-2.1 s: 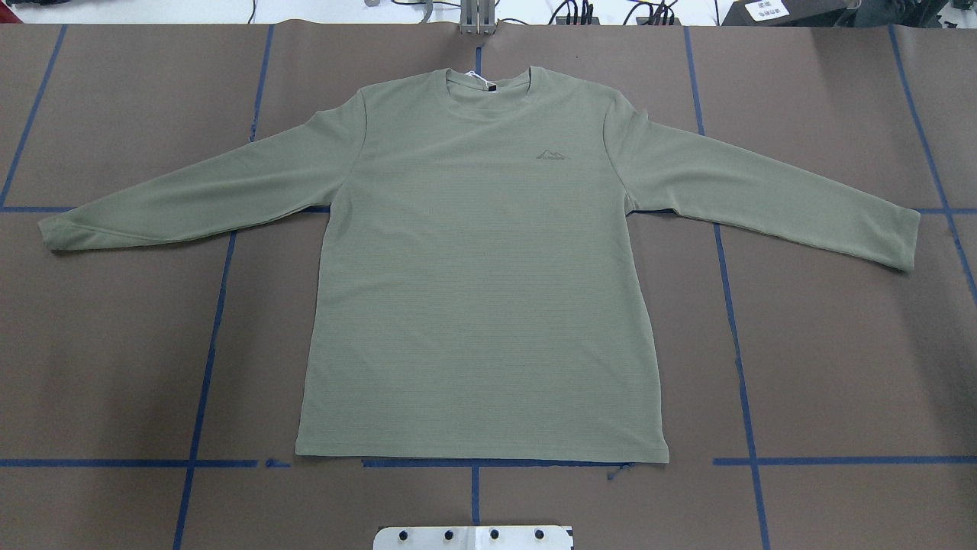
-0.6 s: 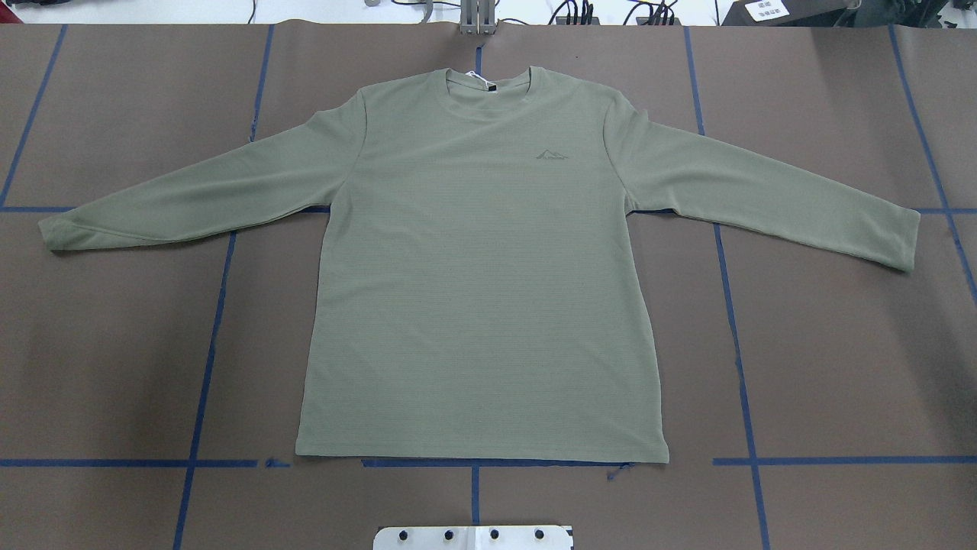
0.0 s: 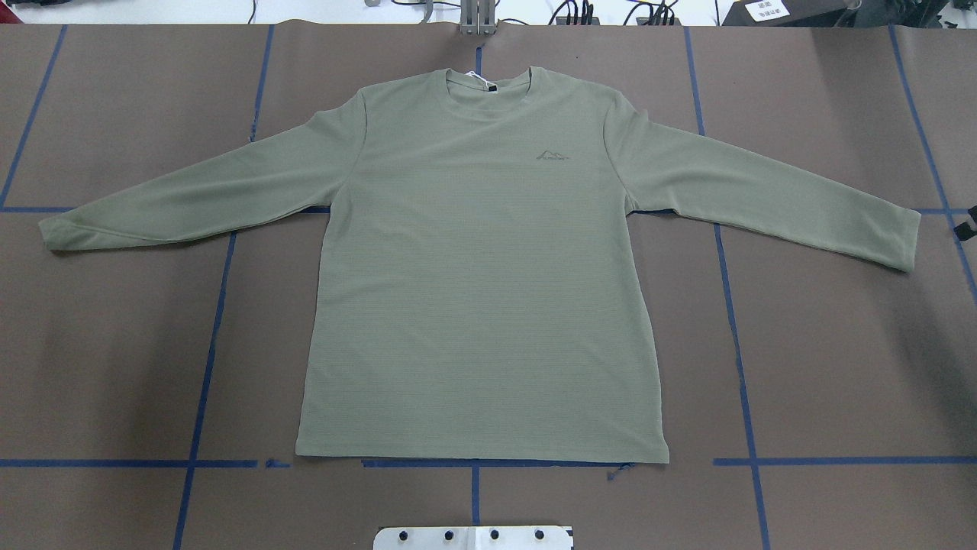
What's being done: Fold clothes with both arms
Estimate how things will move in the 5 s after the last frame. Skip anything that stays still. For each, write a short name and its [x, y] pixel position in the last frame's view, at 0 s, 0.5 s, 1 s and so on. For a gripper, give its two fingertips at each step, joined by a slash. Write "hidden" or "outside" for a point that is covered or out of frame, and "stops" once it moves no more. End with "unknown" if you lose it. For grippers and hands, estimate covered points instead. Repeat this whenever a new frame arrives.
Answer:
green long-sleeve shirt: [481, 257] [481, 257] [481, 257] [481, 257] [481, 257] [481, 257] [479, 257] [472, 257] [465, 258] [456, 259] [443, 262]
robot's right gripper: [963, 237]/outside [901, 216]/[947, 213] [896, 211]/[945, 218] [902, 209]/[947, 219] [897, 204]/[940, 215] [892, 209]/[931, 219] [898, 215]/[919, 220] [905, 215]/[907, 215] [860, 174]/[862, 175] [652, 125]/[653, 126] [462, 82]/[464, 83]

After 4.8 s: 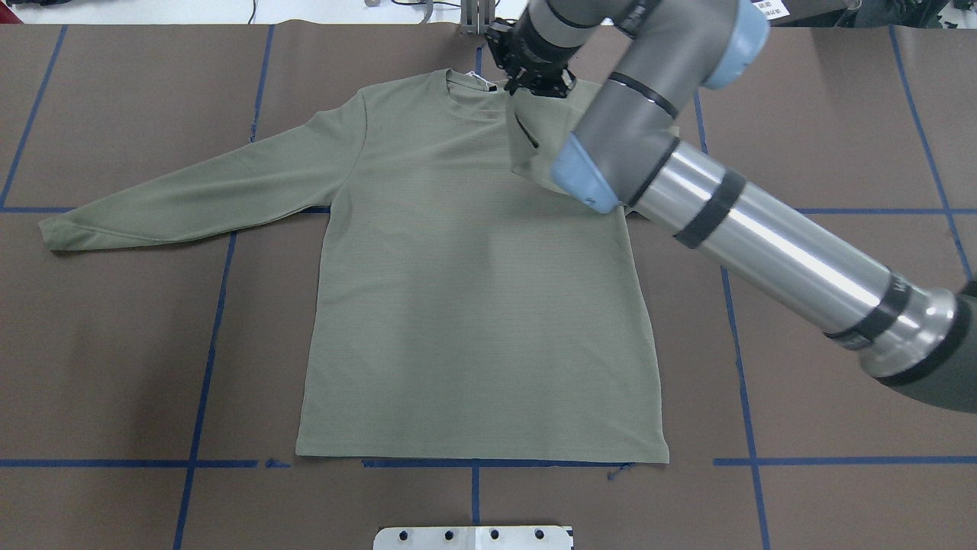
robot's left gripper: outside outside outside outside outside outside outside outside [5, 204]/[52, 206] [29, 218]/[65, 219] [38, 216]/[70, 215]
robot's right gripper: [514, 90]/[515, 91] [417, 111]/[419, 112] [384, 126]/[385, 127] [371, 132]/[372, 132] [367, 131]/[369, 132] [365, 135]/[367, 136] [325, 117]/[363, 139] [359, 116]/[412, 149] [448, 139]/[499, 172] [472, 150]/[522, 182] [472, 151]/[522, 183]

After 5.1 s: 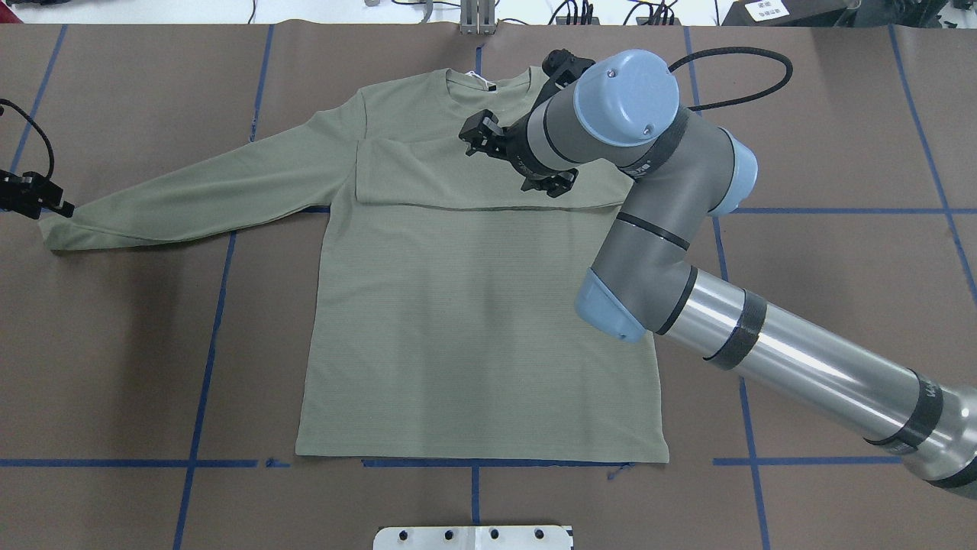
green long-sleeve shirt: [440, 263] [440, 263] [440, 263] [442, 263] [456, 265] [473, 267] [482, 270] stops
robot's left gripper: [40, 215]/[70, 214] [53, 220]/[74, 219] [61, 224]/[74, 223] [80, 211]/[81, 211] [175, 149]/[176, 149] [398, 119]/[399, 118] [569, 104]/[570, 103] [604, 168]/[604, 168] [603, 199]/[632, 178] [542, 193]/[582, 167] [431, 168]/[468, 149]
robot's right gripper: [472, 151]/[522, 183] [472, 152]/[523, 184] [472, 152]/[522, 184] [472, 149]/[523, 182] [552, 152]/[602, 185] [627, 154]/[677, 187] [654, 151]/[704, 186] [676, 144]/[726, 180] [687, 149]/[737, 185] [681, 190]/[732, 224] [623, 291]/[674, 322]

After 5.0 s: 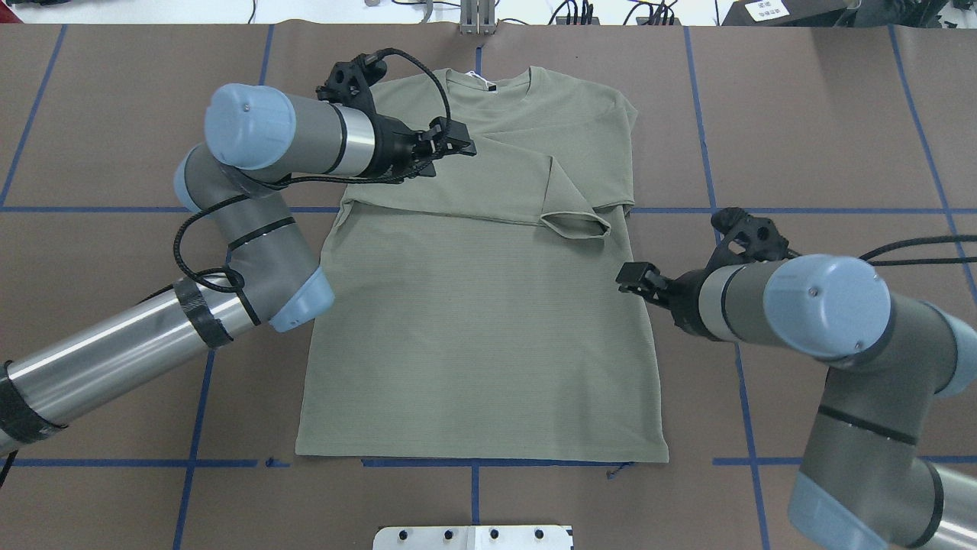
robot's left gripper: [436, 170]/[474, 150] [390, 159]/[425, 141] [386, 159]/[421, 141] [386, 160]/[421, 142] [387, 160]/[422, 142] [383, 163]/[418, 145] [326, 211]/[361, 193] [297, 322]/[346, 303] [302, 417]/[347, 398] [290, 440]/[330, 422] [293, 446]/[319, 435]
robot's right gripper: [626, 284]/[677, 315] [607, 361]/[659, 391] [620, 409]/[670, 439] [629, 427]/[676, 455] [638, 435]/[666, 452] [653, 447]/[654, 447] stops

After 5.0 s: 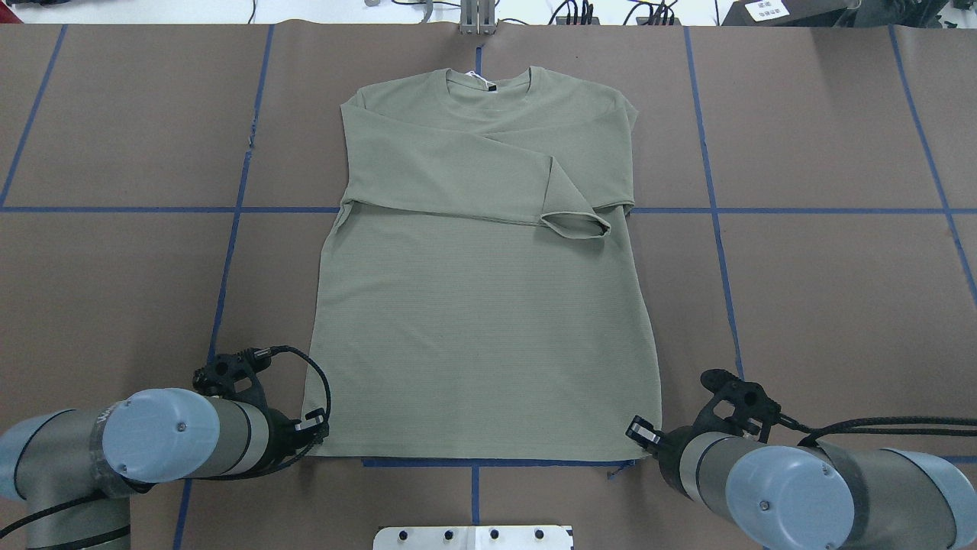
green long-sleeve shirt: [482, 270] [485, 272] [490, 299] [492, 283] [492, 255] [487, 236] [483, 220] [483, 213] stops
robot's left gripper: [291, 446]/[320, 434] [313, 450]/[315, 450] [314, 492]/[315, 491] [310, 506]/[312, 504] [319, 350]/[320, 349] [312, 237]/[313, 236] [300, 194]/[302, 193] [312, 167]/[313, 167] [311, 156]/[312, 156] [312, 157]/[314, 157] [303, 146]/[309, 144]
robot's right gripper: [649, 443]/[650, 443] [649, 441]/[650, 442] [666, 461]/[667, 462] [686, 460]/[688, 461] [676, 335]/[678, 335] [657, 211]/[658, 211] [645, 166]/[646, 167] [634, 147]/[635, 148] [634, 140]/[635, 141] [616, 131]/[629, 136] [619, 116]/[634, 123]

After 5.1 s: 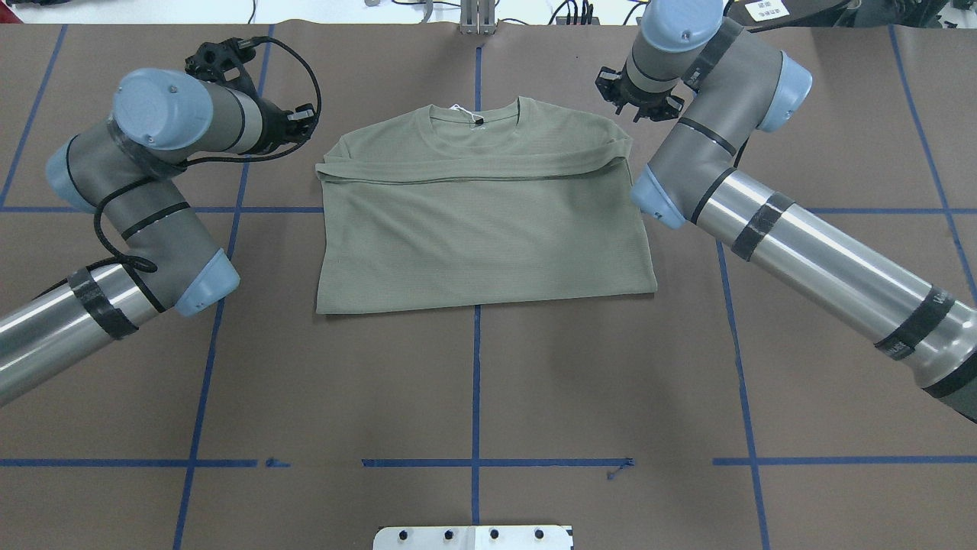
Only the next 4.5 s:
green long-sleeve shirt: [484, 209] [484, 209] [484, 209] [484, 209] [484, 209] [484, 209] [484, 209] [492, 217] [515, 248] [544, 306]
robot's left gripper: [300, 139]/[307, 136] [298, 128]/[309, 123] [296, 129]/[311, 123] [296, 129]/[311, 123] [296, 129]/[311, 123] [296, 130]/[311, 123] [296, 129]/[311, 123] [295, 128]/[310, 121] [295, 151]/[311, 143] [309, 182]/[328, 170]
robot's right gripper: [619, 112]/[635, 119] [632, 158]/[656, 171] [619, 221]/[651, 245] [618, 244]/[650, 267] [631, 268]/[664, 290] [631, 279]/[661, 298] [646, 288]/[648, 289] [651, 285]/[652, 286] [680, 361]/[681, 362] [669, 508]/[670, 509]

